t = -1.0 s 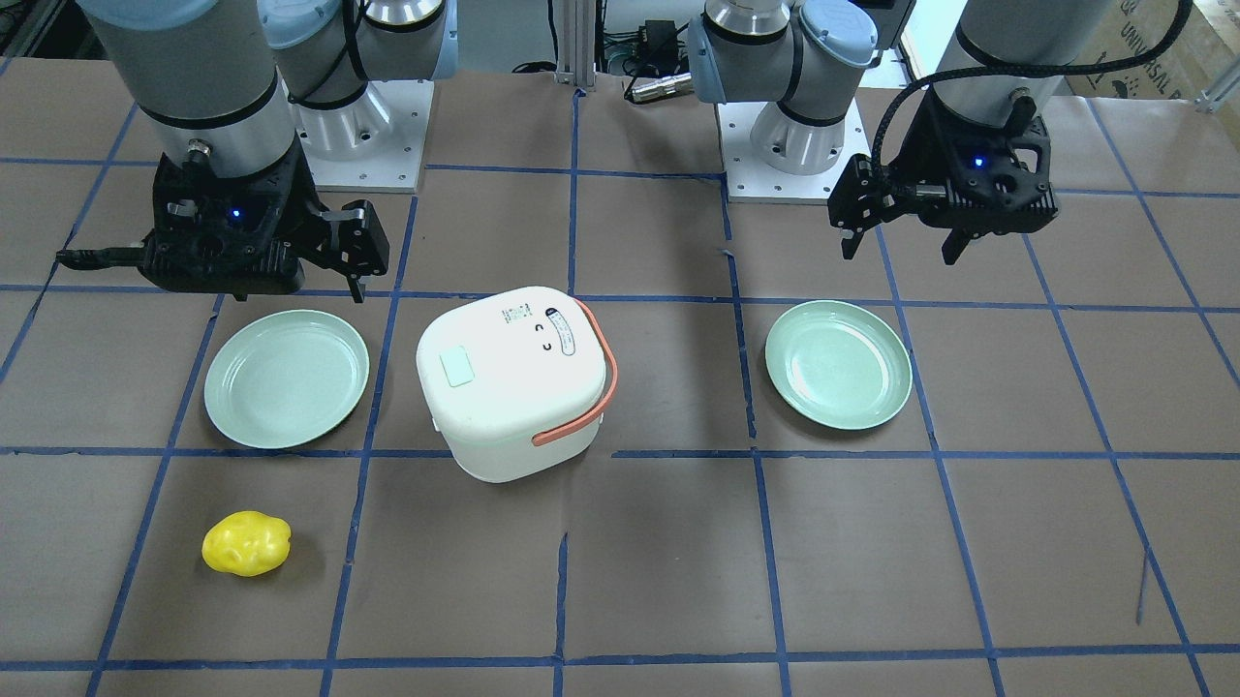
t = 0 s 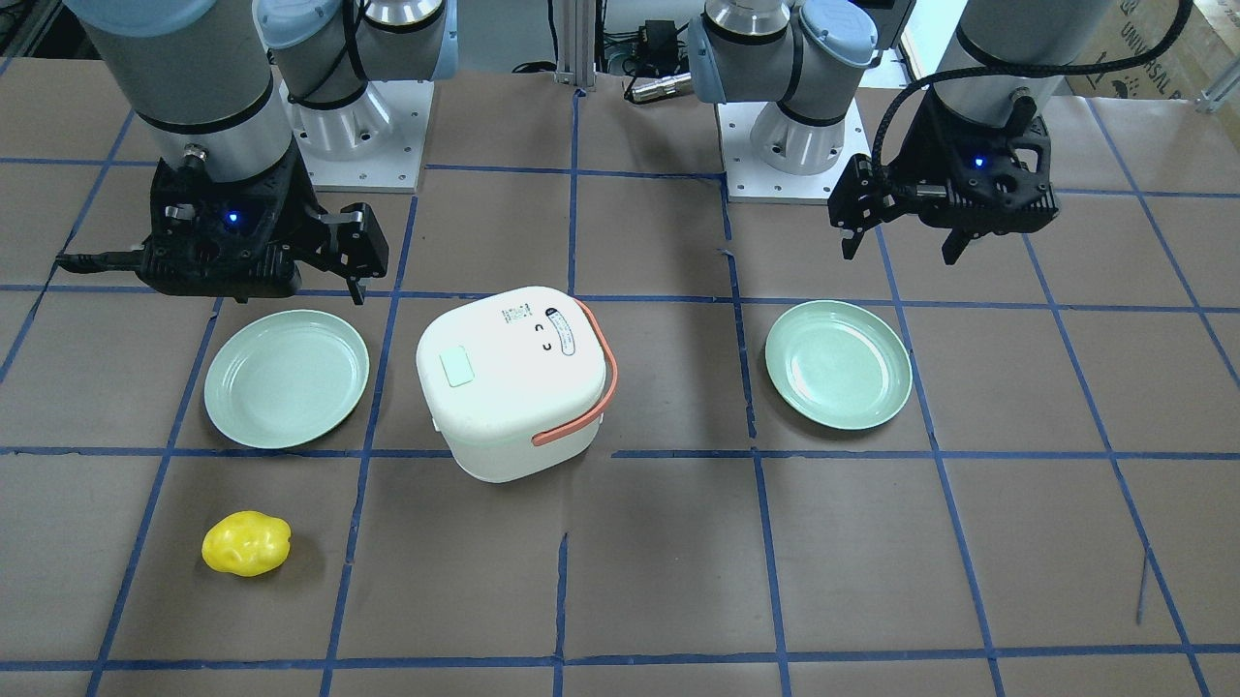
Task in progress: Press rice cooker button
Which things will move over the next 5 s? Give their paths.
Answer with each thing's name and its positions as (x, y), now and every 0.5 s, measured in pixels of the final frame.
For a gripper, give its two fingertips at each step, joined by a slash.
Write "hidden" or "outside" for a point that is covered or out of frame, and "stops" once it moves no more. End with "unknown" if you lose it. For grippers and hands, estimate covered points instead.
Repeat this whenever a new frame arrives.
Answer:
robot's right gripper: (355, 298)/(249, 294) (355, 297)/(250, 294) (364, 296)/(259, 294) (365, 296)/(261, 294) (364, 297)/(260, 295) (366, 297)/(262, 296) (366, 296)/(261, 294) (406, 291)/(305, 294) (453, 286)/(399, 292) (452, 332)/(452, 332) (446, 361)/(446, 361)

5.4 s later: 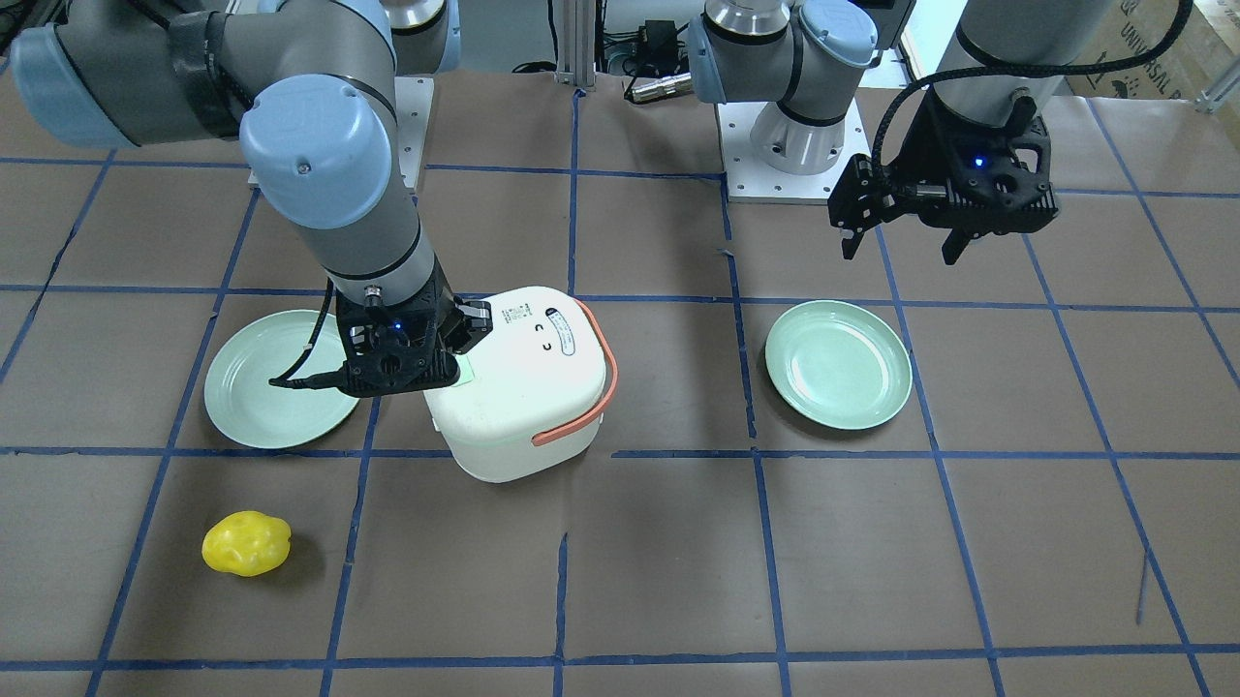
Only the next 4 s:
robot's right gripper: (441, 365)/(441, 365) (445, 362)/(445, 362) (449, 359)/(449, 359) (449, 360)/(449, 360) (449, 360)/(449, 360) (449, 360)/(448, 360) (442, 341)/(420, 343) (364, 320)/(254, 323) (359, 314)/(249, 318)

